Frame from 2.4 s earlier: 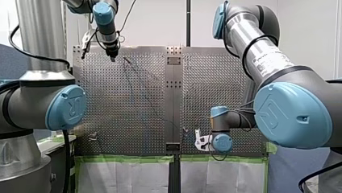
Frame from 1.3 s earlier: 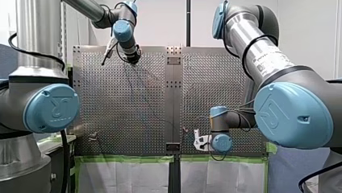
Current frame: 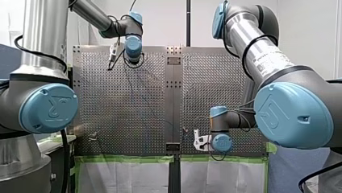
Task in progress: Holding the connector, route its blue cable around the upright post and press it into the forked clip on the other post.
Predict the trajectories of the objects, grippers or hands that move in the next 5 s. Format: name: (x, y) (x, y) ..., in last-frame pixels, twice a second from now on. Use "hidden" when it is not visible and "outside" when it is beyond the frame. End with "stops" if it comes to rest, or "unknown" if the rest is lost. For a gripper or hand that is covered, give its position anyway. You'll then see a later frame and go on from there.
robot's left gripper: (135, 60) (135, 62) (134, 61) (135, 51) (137, 51) (137, 58) (138, 66) (141, 75) (142, 86) (144, 94) (146, 106)

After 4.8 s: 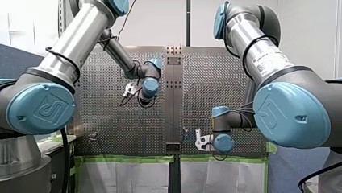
robot's left gripper: (145, 101) (147, 112) (151, 120) (154, 120) (158, 125) (165, 129) stops
robot's right gripper: (215, 140) (214, 140) (214, 140) (214, 140) (213, 140) (213, 140) (212, 141) (211, 141) (208, 140) stops

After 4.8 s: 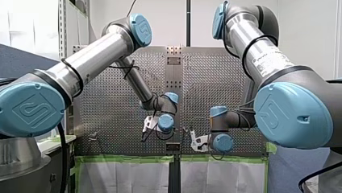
robot's right gripper: (207, 140) (208, 139) (209, 138) (211, 136) (213, 135) (215, 134) (215, 133) (217, 131) (221, 130) (224, 130) (224, 129)

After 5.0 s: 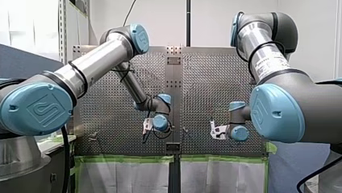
robot's left gripper: (167, 128) (166, 125) (165, 124) (167, 127) (179, 132) (180, 132) (179, 129) (178, 129) (182, 130) stops
robot's right gripper: (224, 129) (227, 127) (231, 125) (231, 125) (229, 125) (229, 126) (229, 126) stops

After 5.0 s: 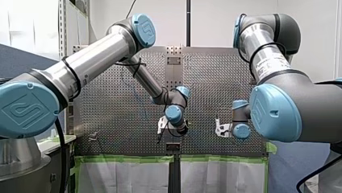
robot's left gripper: (184, 131) (184, 131) (182, 125) (183, 113) (181, 102) (174, 90) (168, 84) (160, 92) (152, 104) (142, 118) (139, 116)
robot's right gripper: (231, 127) (231, 128) (231, 128) (230, 128) (230, 128) (230, 128) (230, 128) (229, 128) (229, 129) (233, 128) (231, 115)

